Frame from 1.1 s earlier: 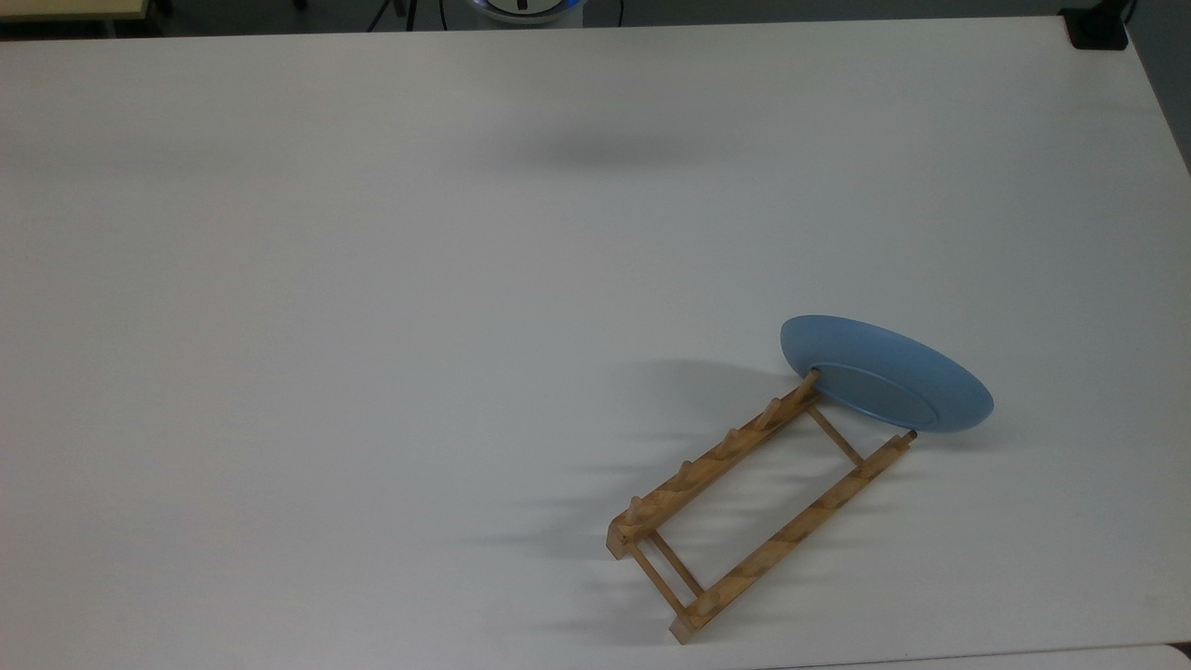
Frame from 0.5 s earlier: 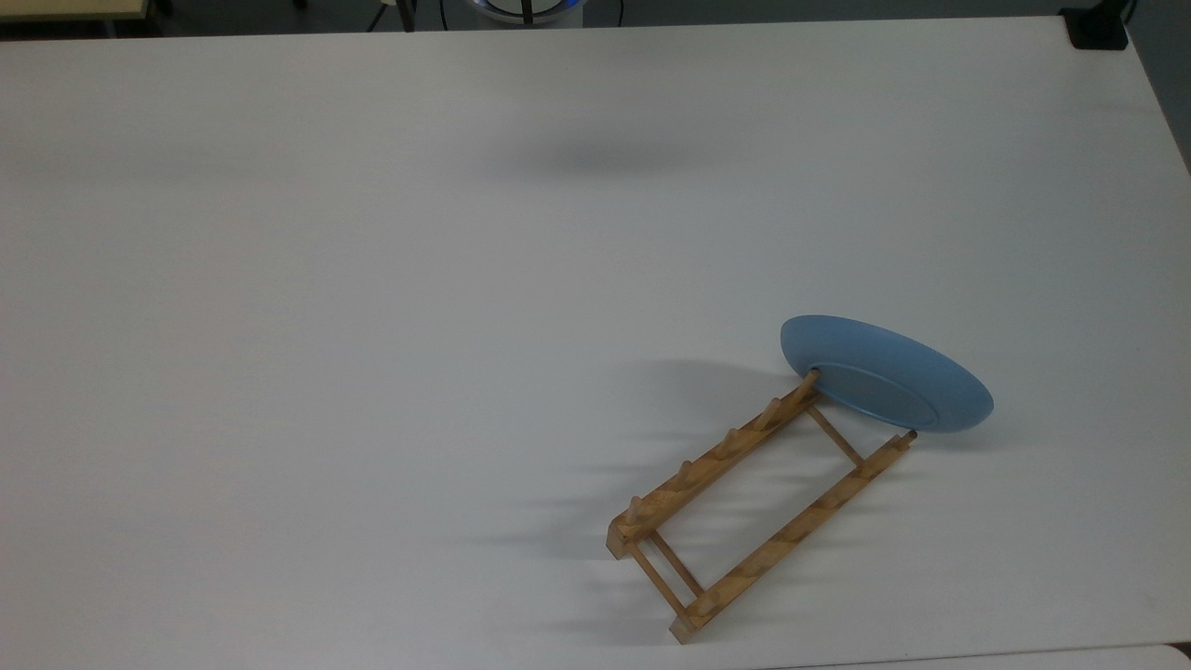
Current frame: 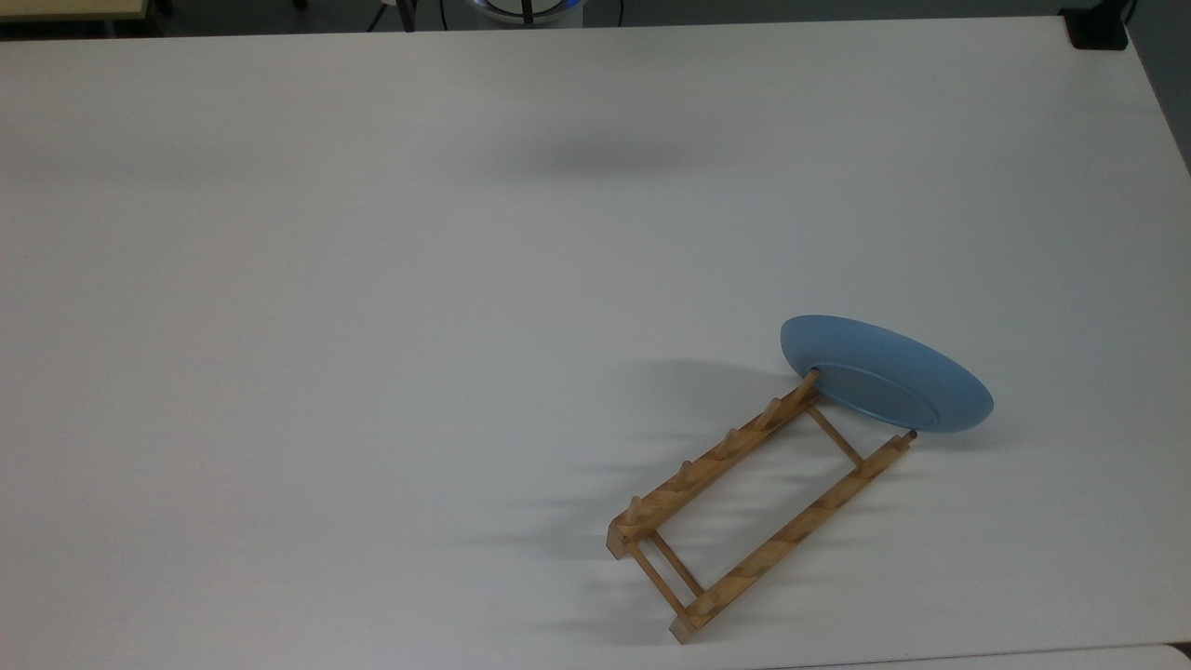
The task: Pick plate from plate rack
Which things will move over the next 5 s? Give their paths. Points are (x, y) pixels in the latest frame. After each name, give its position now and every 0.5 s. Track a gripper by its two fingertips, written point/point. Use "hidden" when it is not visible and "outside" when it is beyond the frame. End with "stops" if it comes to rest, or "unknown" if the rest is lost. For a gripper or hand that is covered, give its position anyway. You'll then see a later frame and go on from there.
blue plate: (886, 374) (886, 374) (886, 374) (886, 374) (886, 374) (886, 374) (895, 374) (916, 374) (929, 364) (862, 289) (690, 165)
gripper: (415, 26)/(523, 19) (417, 33)/(523, 13) (523, 77)/(621, 48) (676, 172)/(779, 159) (747, 274)/(839, 271) (779, 307)/(860, 306) (805, 332)/(852, 332) (823, 338)/(830, 338) (840, 327)/(847, 327) (757, 239)/(765, 240) (578, 119)/(587, 118)

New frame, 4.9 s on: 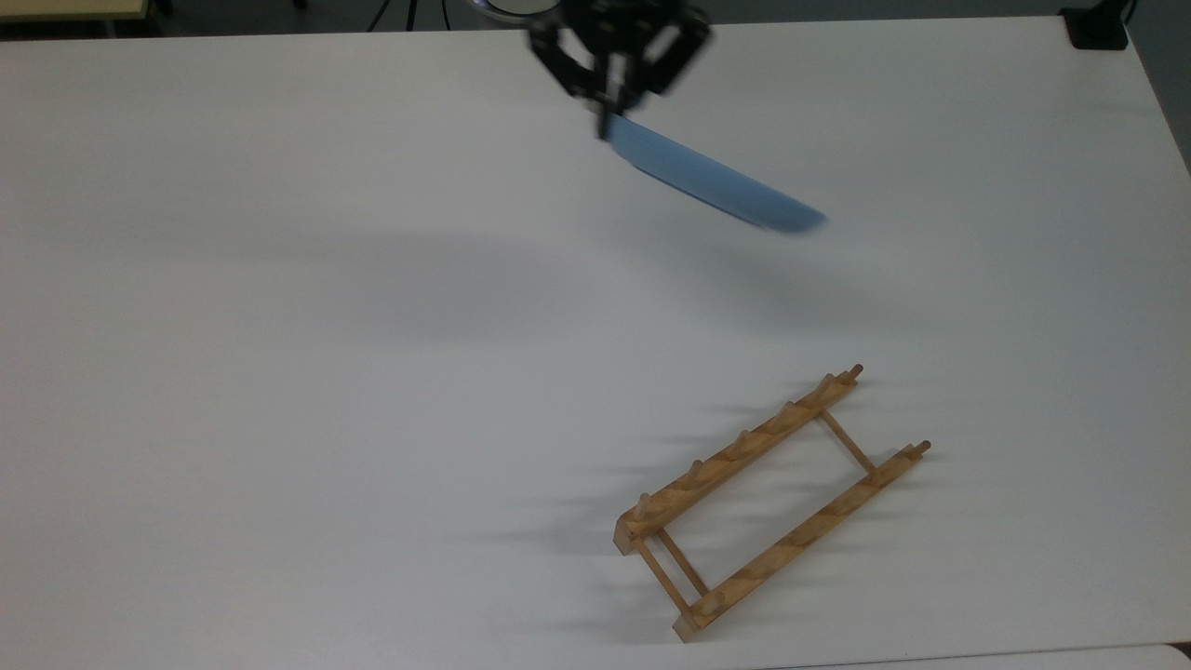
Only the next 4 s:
blue plate: (715, 179) (544, 82) (467, 81) (440, 147) (432, 203) (433, 225) (424, 249) (444, 250) (434, 251)
gripper: (605, 134)/(614, 134) (427, 63)/(435, 61) (359, 69)/(365, 67) (346, 135)/(352, 134) (346, 188)/(352, 187) (347, 207)/(358, 206) (304, 203)/(372, 199) (295, 124)/(376, 141) outside/(441, 3)

